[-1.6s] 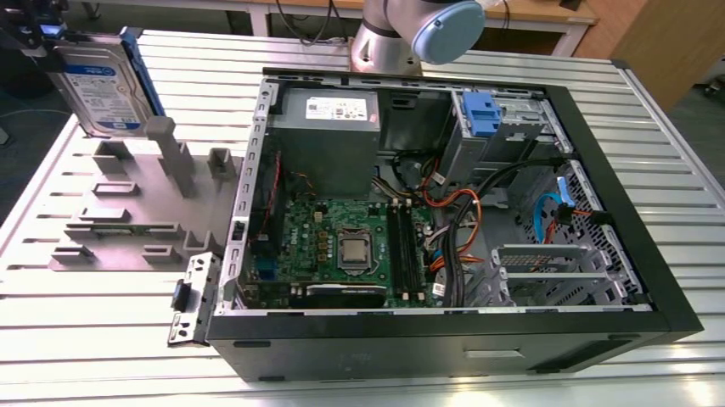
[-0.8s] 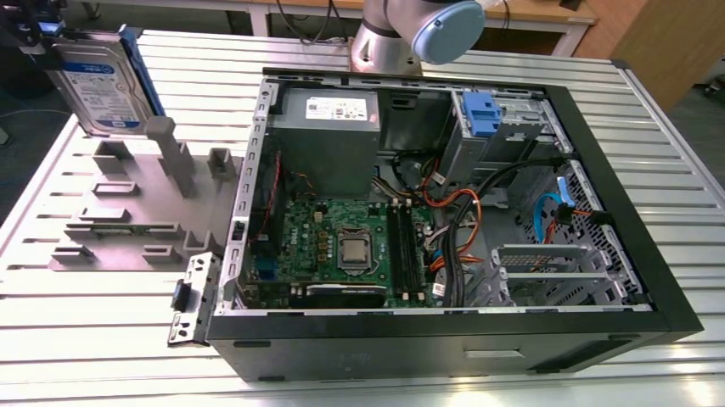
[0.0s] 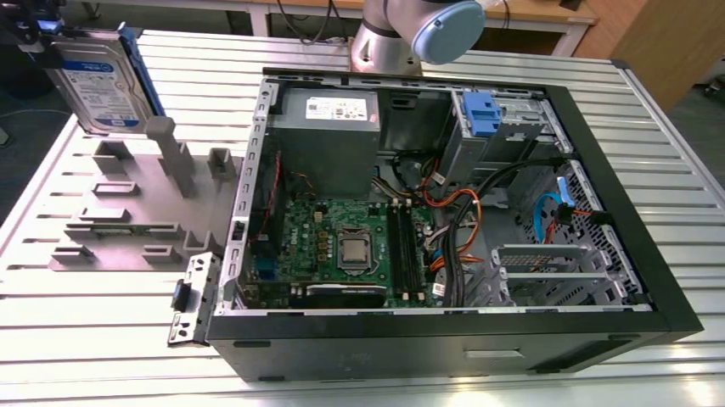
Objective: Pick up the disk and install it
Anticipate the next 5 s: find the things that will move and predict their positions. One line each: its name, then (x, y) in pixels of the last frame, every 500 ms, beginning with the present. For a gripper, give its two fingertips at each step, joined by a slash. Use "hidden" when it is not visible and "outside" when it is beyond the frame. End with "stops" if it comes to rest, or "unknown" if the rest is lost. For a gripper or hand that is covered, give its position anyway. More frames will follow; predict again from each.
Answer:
hard disk in blue caddy: (102, 81) (102, 81) (101, 80) (101, 79) (101, 79) (100, 77) (99, 76) (99, 75) (98, 74) (97, 72) (95, 68)
gripper: (67, 53)/(57, 66) (67, 53)/(56, 66) (66, 52)/(55, 65) (66, 51)/(55, 64) (65, 50)/(54, 63) (65, 49)/(54, 62) (64, 48)/(53, 61) (63, 47)/(52, 60) (62, 46)/(52, 59) (61, 43)/(50, 56) (58, 38)/(47, 51)

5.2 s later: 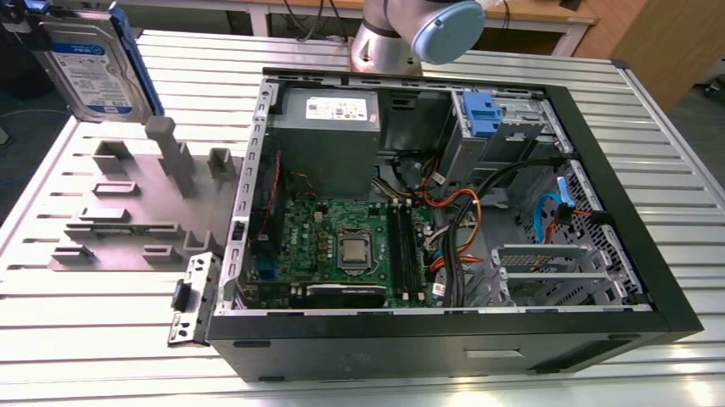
gripper: (57, 36)/(46, 49) (56, 34)/(45, 47) (55, 32)/(43, 45) (54, 31)/(43, 44) (54, 30)/(42, 43) (52, 28)/(41, 41) stops

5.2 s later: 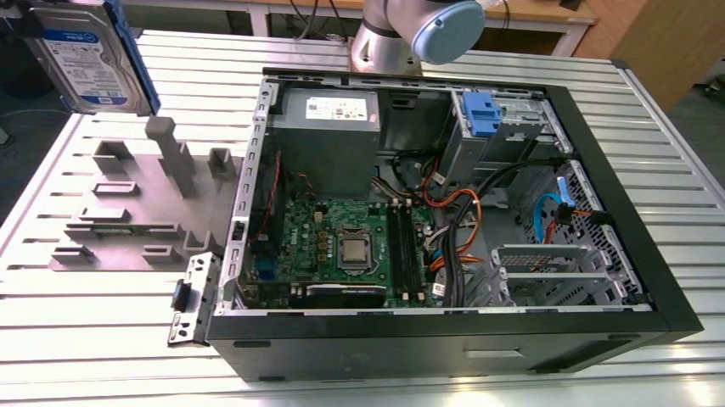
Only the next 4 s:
hard disk in blue caddy: (87, 54) (86, 51) (82, 45) (77, 36) (72, 27) stops
gripper: (49, 23)/(37, 36) (48, 21)/(36, 34) (44, 13)/(31, 26) (36, 1)/(23, 13) outside/(16, 2) outside stops

